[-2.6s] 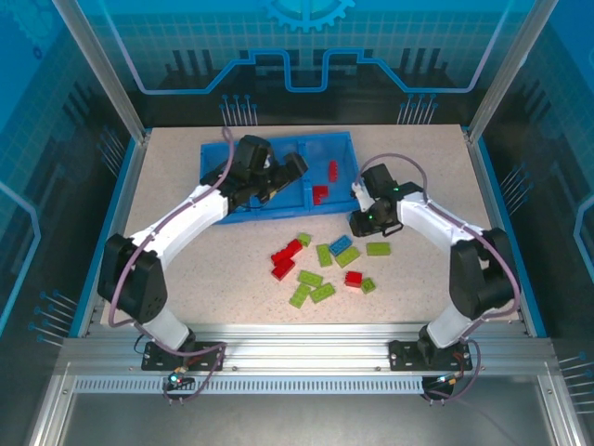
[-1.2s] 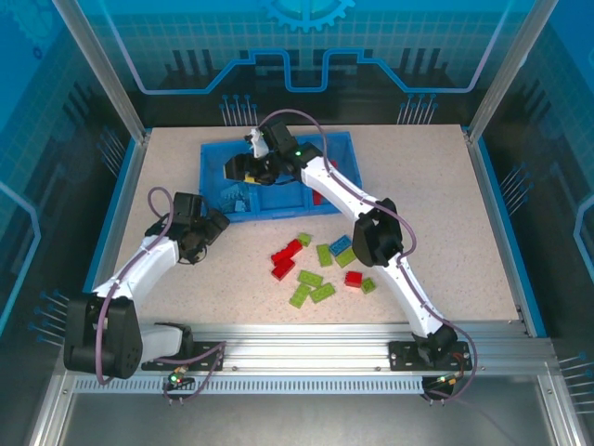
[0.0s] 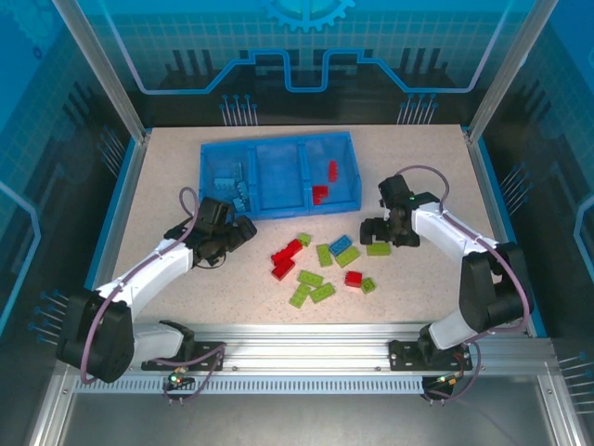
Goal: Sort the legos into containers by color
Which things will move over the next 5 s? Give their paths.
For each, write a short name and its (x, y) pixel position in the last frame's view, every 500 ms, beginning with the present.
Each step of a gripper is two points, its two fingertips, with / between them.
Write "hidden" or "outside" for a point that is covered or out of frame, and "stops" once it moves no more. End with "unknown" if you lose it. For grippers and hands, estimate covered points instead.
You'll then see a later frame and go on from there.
long green brick: (378, 249) (378, 249) (379, 249) (357, 230) (320, 199) (289, 174) (274, 192) (281, 177) (284, 172) stops
robot's right gripper: (368, 239)/(400, 241) (367, 245)/(398, 247) (365, 250)/(392, 250) (371, 247)/(391, 246) (317, 182)/(334, 183) (276, 176)/(293, 176) (271, 174)/(294, 176) (273, 192)/(303, 188) (341, 252)/(372, 249) (344, 271)/(370, 271) (343, 278)/(364, 277)

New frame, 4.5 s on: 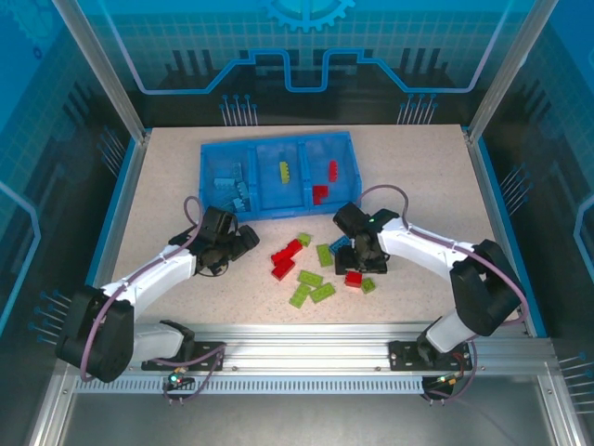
small red brick: (354, 279) (354, 279) (352, 279) (350, 279) (345, 264) (340, 228) (336, 190) (343, 187) stops
robot's right gripper: (344, 271)/(370, 270) (343, 278)/(364, 277) (343, 277)/(359, 276) (342, 280)/(359, 278) (341, 269)/(354, 267) (341, 199)/(353, 200) (326, 183)/(345, 184) (325, 206)/(353, 201) (334, 249)/(356, 233) (329, 252)/(348, 236) (333, 251)/(348, 238)

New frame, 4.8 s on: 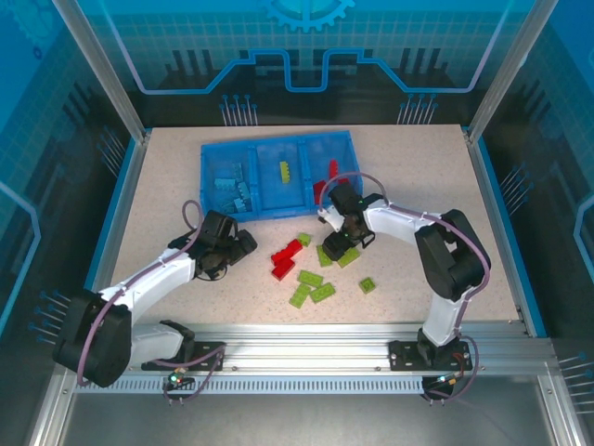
long blue brick: hidden hidden hidden (240, 187) (230, 206) (228, 270) (229, 272) (229, 274) (229, 275) hidden hidden
robot's left gripper: (223, 264)/(248, 245) (219, 263)/(244, 244) (200, 264)/(224, 241) (198, 269)/(221, 245) (200, 271)/(222, 247) (223, 269)/(249, 250) (212, 268)/(240, 250) (211, 278)/(241, 265) (217, 280)/(238, 272) (218, 234)/(237, 224) (217, 186)/(235, 177)
robot's right gripper: (332, 252)/(350, 237) (334, 248)/(348, 237) (280, 191)/(295, 186) (227, 177)/(240, 176) (219, 176)/(241, 179) (221, 173)/(245, 175) (261, 177)/(288, 176) (334, 182)/(363, 187) (363, 194)/(392, 203) (364, 208)/(393, 216) (365, 229)/(393, 237)

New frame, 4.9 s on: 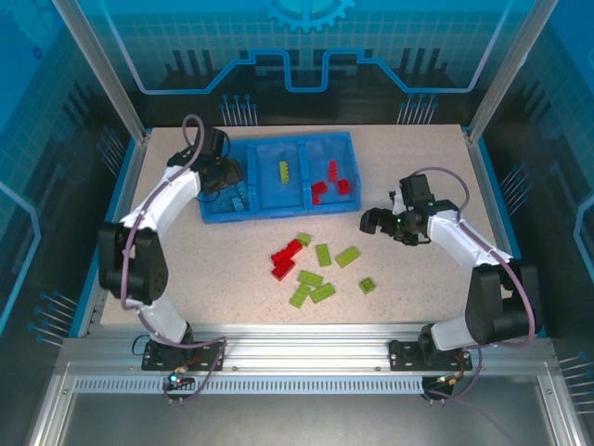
long blue brick: hidden (228, 186) (226, 190) (224, 194) stops
robot's left gripper: (215, 185)/(234, 176) (215, 189)/(241, 178) (230, 205)/(261, 198) (262, 260)/(292, 265) (269, 269)/(295, 276) (272, 270)/(289, 275) (275, 265)/(287, 267) (268, 270)/(290, 274) (273, 272)/(289, 275) (277, 271)/(287, 272) (304, 223)/(314, 224)
robot's right gripper: (365, 227)/(393, 235) (365, 228)/(393, 237) (365, 227)/(394, 236) (365, 227)/(394, 235) (365, 226)/(394, 234) (365, 226)/(394, 235) (365, 225)/(393, 234) (363, 213)/(391, 221) (362, 207)/(390, 214) stops

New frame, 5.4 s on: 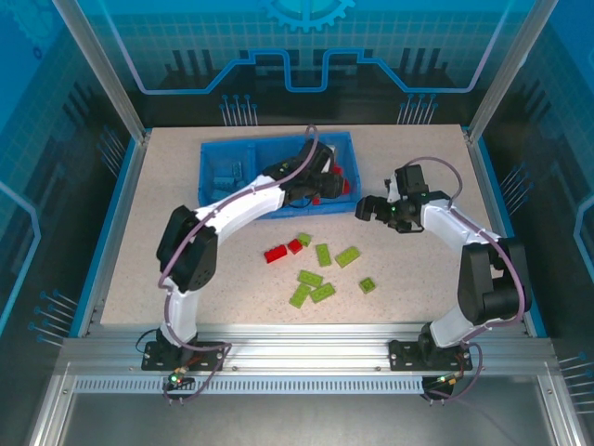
long green brick: (347, 256) (347, 256) (347, 256) (347, 256) (347, 256) (324, 227) (301, 199) (287, 176) (279, 188) (274, 196) (274, 196)
robot's left gripper: (328, 185)/(337, 186) (321, 179)/(342, 179) (302, 177)/(332, 174) (268, 199)/(297, 192) (245, 208)/(273, 197) (239, 217)/(267, 206) (234, 238)/(262, 226) (236, 245)/(264, 232) (248, 254)/(275, 242) (255, 258)/(284, 249) (257, 260)/(286, 250)
robot's right gripper: (360, 213)/(388, 221) (344, 237)/(373, 238) (340, 259)/(369, 249) (337, 264)/(364, 249) (338, 265)/(357, 251) (330, 249)/(346, 238) (286, 189)/(302, 187) (276, 176)/(294, 178) (265, 179)/(291, 179) (305, 196)/(332, 195) (339, 204)/(367, 206)

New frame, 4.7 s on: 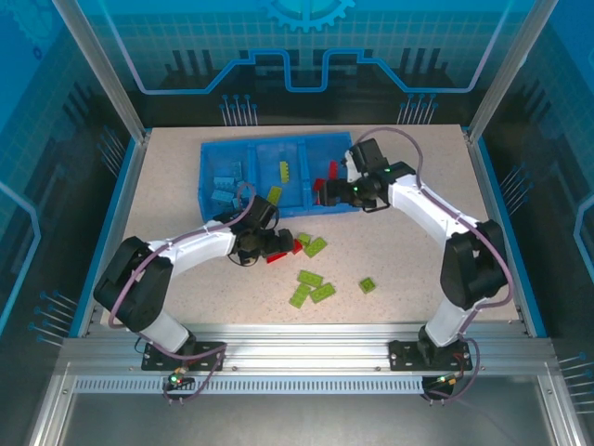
small red brick: hidden (341, 187) (341, 187) (341, 187) (341, 187) (340, 187) (339, 190) (340, 195) (344, 207) stops
long red brick: hidden (329, 195) (329, 195) (329, 195) (329, 195) (329, 196) (327, 199) (327, 203) (328, 209) stops
long red brick: (276, 254) (276, 254) (276, 254) (273, 253) (272, 253) hidden hidden hidden (318, 184) stops
robot's left gripper: (257, 256)/(287, 247) (257, 259)/(286, 248) (262, 257)/(288, 248) (263, 256)/(283, 250) (264, 246)/(284, 239) (290, 195)/(310, 190) (313, 183)/(332, 179) (316, 177)/(339, 172) (292, 185)/(324, 182) (281, 231)/(305, 238) (283, 243)/(301, 253)
robot's right gripper: (324, 199)/(351, 200) (342, 207)/(370, 210) (349, 210)/(377, 214) (360, 208)/(389, 212) (367, 202)/(395, 207) (350, 188)/(370, 191) (349, 193)/(354, 192) (351, 200)/(355, 200) (353, 206)/(357, 205) stops

